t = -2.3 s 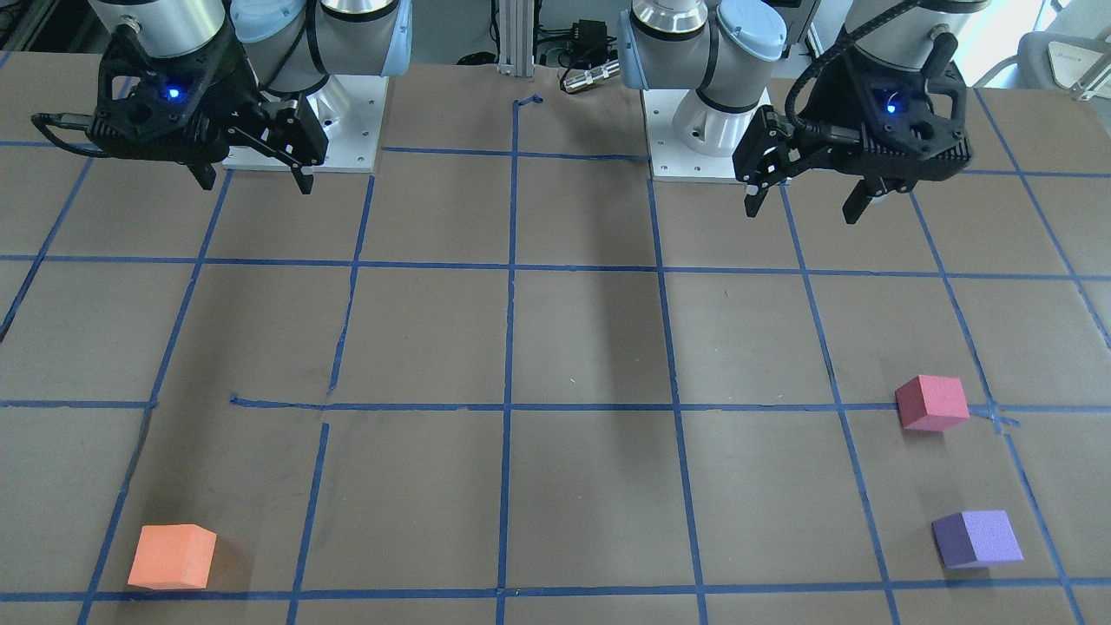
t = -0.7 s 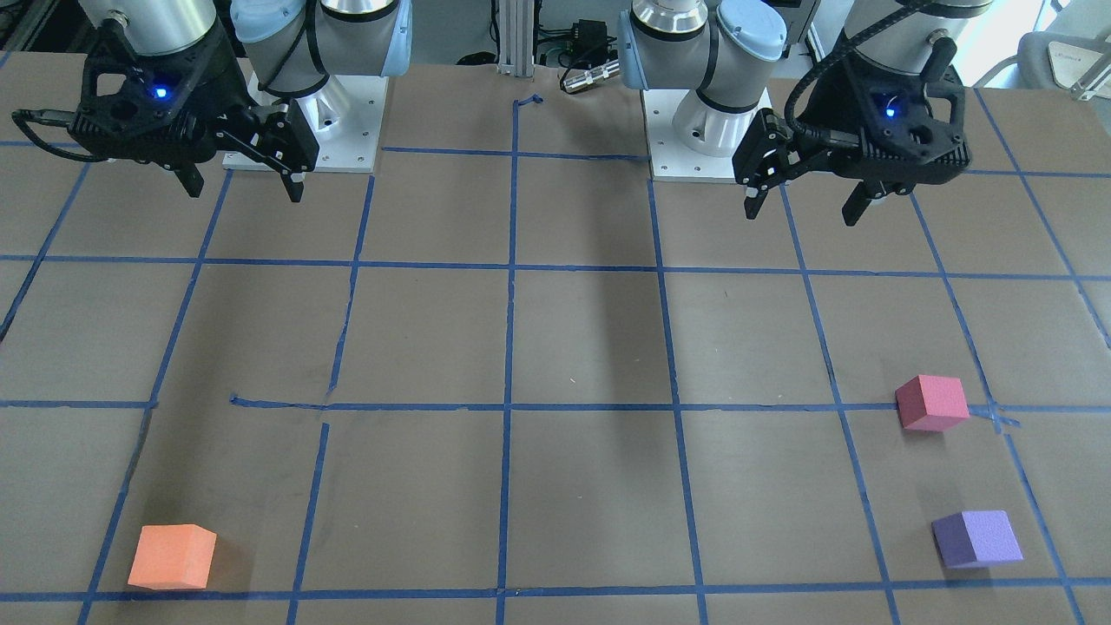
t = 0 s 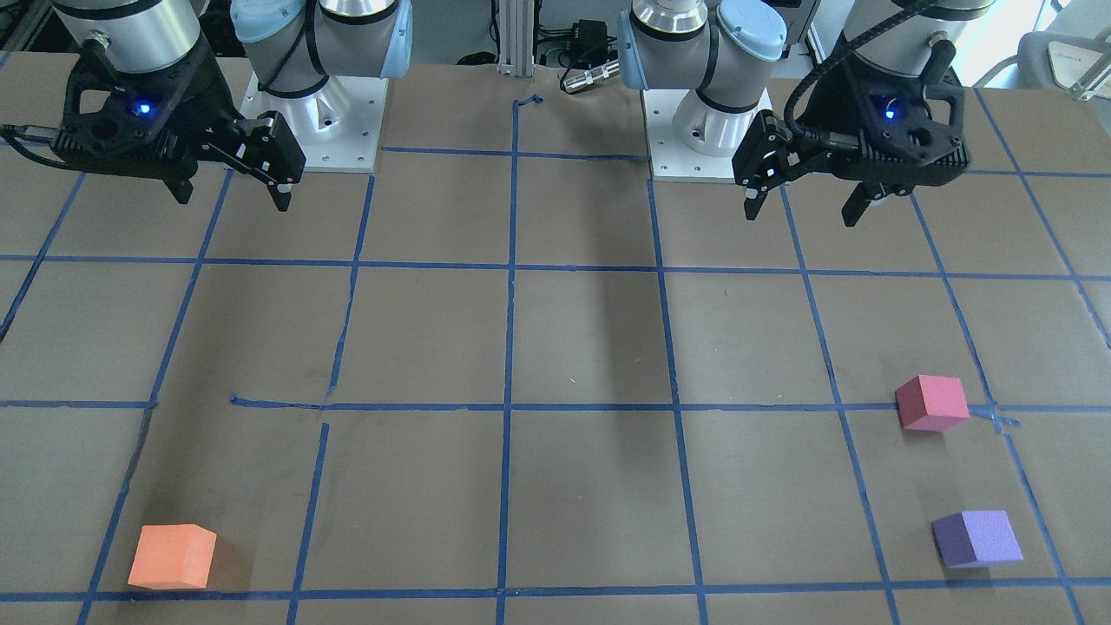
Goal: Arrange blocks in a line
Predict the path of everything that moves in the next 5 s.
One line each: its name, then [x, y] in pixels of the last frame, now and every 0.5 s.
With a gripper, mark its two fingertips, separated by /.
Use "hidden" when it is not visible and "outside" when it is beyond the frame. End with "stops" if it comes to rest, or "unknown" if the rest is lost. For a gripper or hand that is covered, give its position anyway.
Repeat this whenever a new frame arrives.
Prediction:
orange block: [172, 557] [172, 557] [172, 557] [172, 557] [172, 557] [176, 558] [182, 559] [187, 561] [291, 545] [410, 528] [517, 511]
robot's right gripper: [279, 204]/[189, 196] [249, 262]/[162, 253] [225, 407]/[136, 411] [196, 498]/[111, 507] [200, 527]/[119, 533] [206, 537]/[128, 542] [198, 553]/[133, 557] [197, 555]/[150, 558] [341, 530]/[295, 530] [471, 505]/[427, 503] [536, 506]/[494, 505]

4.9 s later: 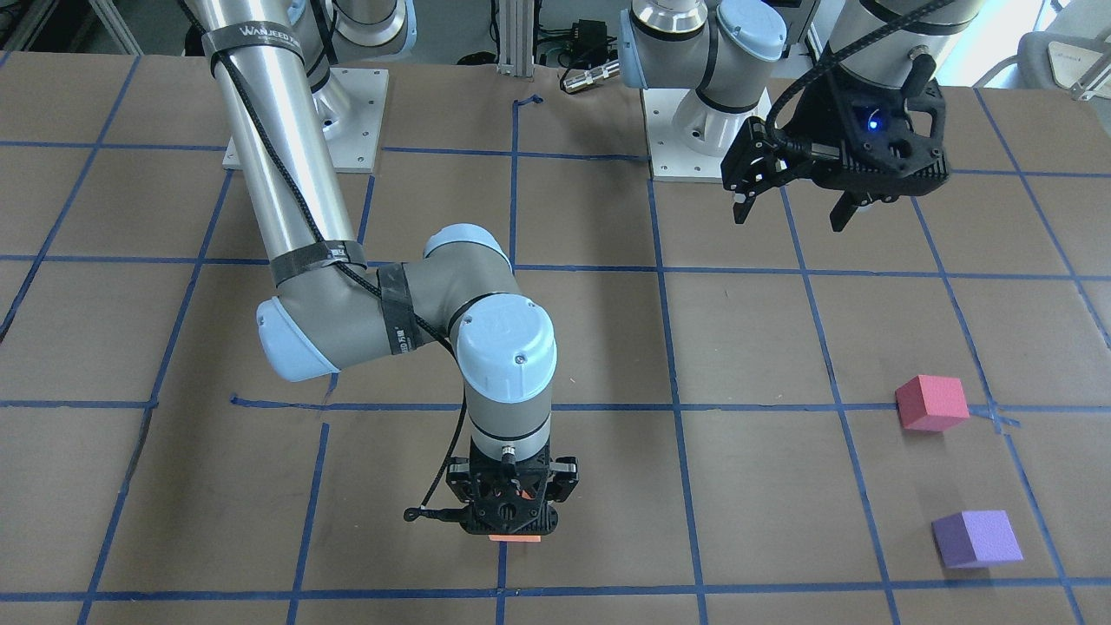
orange block: [516, 512] [531, 506] [537, 503] [539, 501] [540, 500] [540, 500] [540, 500] [541, 502] [543, 503] [576, 508] [619, 515]
robot's left gripper: [828, 225]/[740, 219] [828, 228]/[740, 222] [820, 251]/[733, 242] [835, 257]/[748, 251] [799, 324]/[721, 318] [699, 389]/[627, 391] [607, 459]/[537, 459] [582, 494]/[515, 494] [575, 502]/[509, 501] [575, 507]/[511, 504] [597, 520]/[556, 514]
robot's right gripper: [531, 506]/[489, 505] [545, 503]/[505, 503] [559, 498]/[513, 497] [571, 487]/[500, 486] [505, 428]/[422, 423] [375, 325]/[280, 324] [316, 300]/[222, 303] [292, 301]/[194, 305] [291, 268]/[192, 272] [312, 250]/[220, 255] [316, 241]/[224, 246]

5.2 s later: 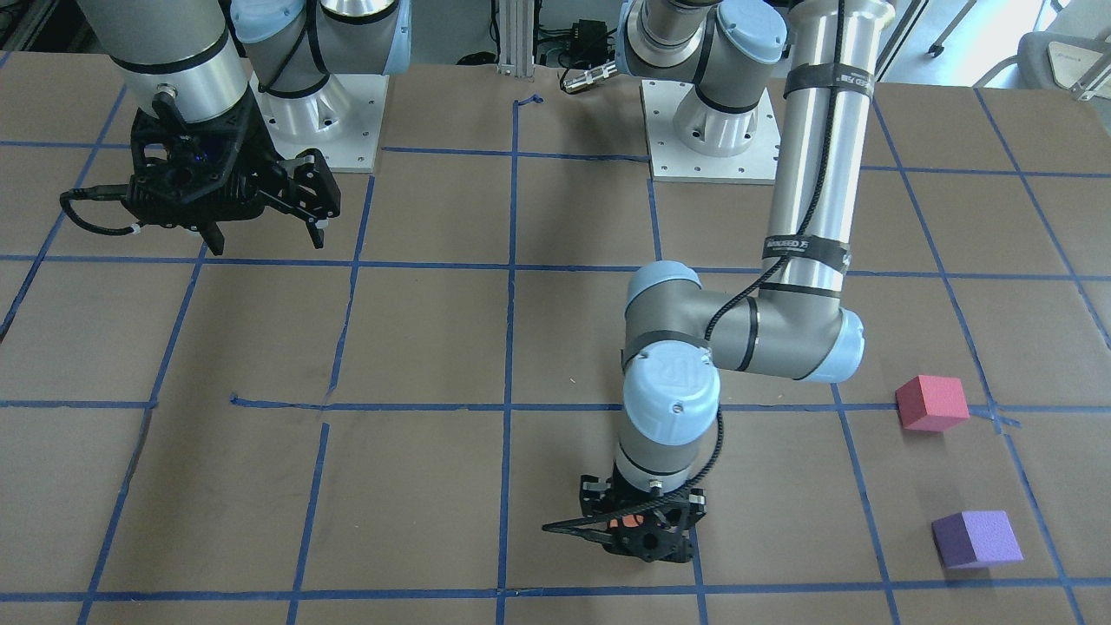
orange block: [637, 517] [777, 508] [904, 489] [995, 473] [980, 468] [963, 468] [956, 469] [960, 469] [965, 469] [959, 470] [943, 472]
robot's left gripper: [648, 530]/[607, 525] [843, 514]/[800, 511] [990, 481]/[947, 477] [1003, 478]/[962, 473] [988, 472]/[949, 467] [965, 474]/[929, 469] [956, 474]/[922, 470] [962, 476]/[916, 469] [989, 466]/[939, 461] [989, 465]/[940, 460] [965, 476]/[915, 470]

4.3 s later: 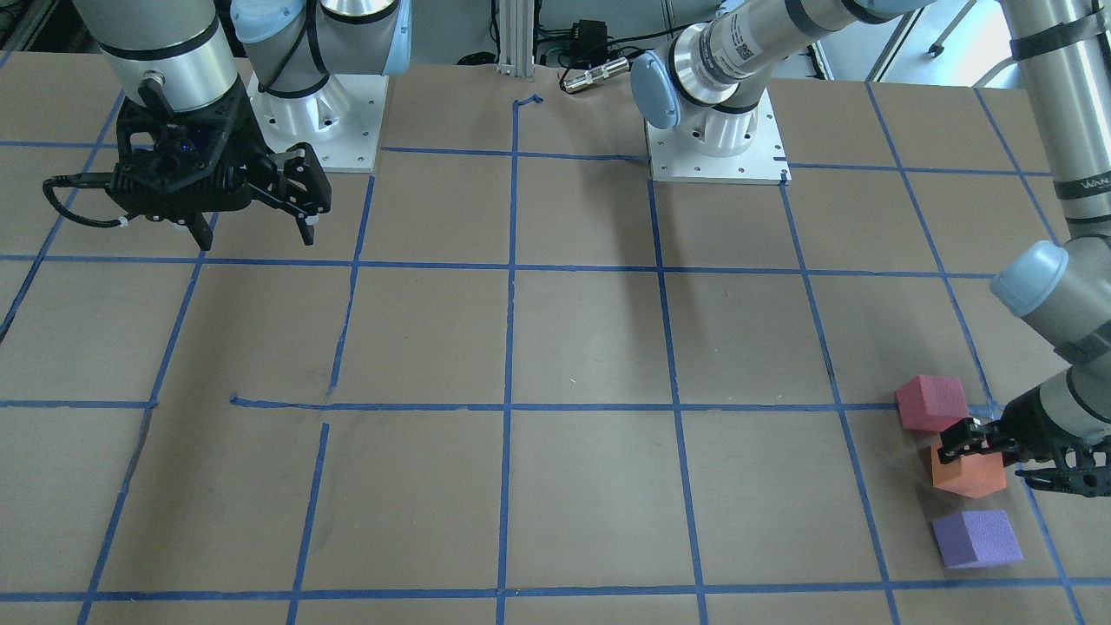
orange block: [967, 469] [951, 471] [939, 472] [934, 471] [943, 470] stops
robot's left gripper: [991, 463]/[942, 459] [981, 469]/[932, 464] [950, 479]/[900, 472] [956, 478]/[905, 472] [968, 475]/[918, 470] [968, 474]/[918, 469] [980, 472]/[923, 467] [1010, 408]/[943, 401] [961, 318]/[875, 297] [827, 261]/[741, 231] [839, 229]/[750, 212]

